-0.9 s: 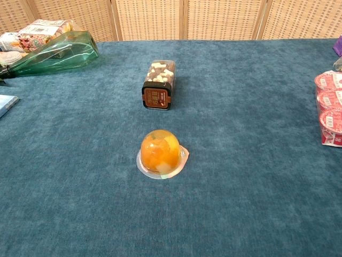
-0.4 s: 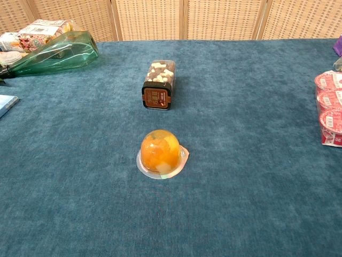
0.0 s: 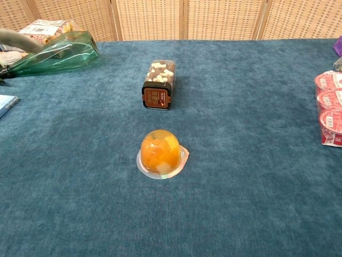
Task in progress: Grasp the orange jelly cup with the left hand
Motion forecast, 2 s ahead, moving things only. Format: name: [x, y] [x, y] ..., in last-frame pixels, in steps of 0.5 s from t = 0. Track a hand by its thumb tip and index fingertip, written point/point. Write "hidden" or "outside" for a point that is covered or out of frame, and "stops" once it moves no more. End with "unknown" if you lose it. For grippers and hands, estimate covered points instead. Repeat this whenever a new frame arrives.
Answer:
orange jelly cup: [161, 154] [161, 154] [161, 154] [159, 155] [141, 140]
left robot hand: [0, 110]/[42, 50] [73, 146]/[128, 89] [119, 169]/[172, 122] [135, 176]/[178, 139] [130, 158]/[157, 126]

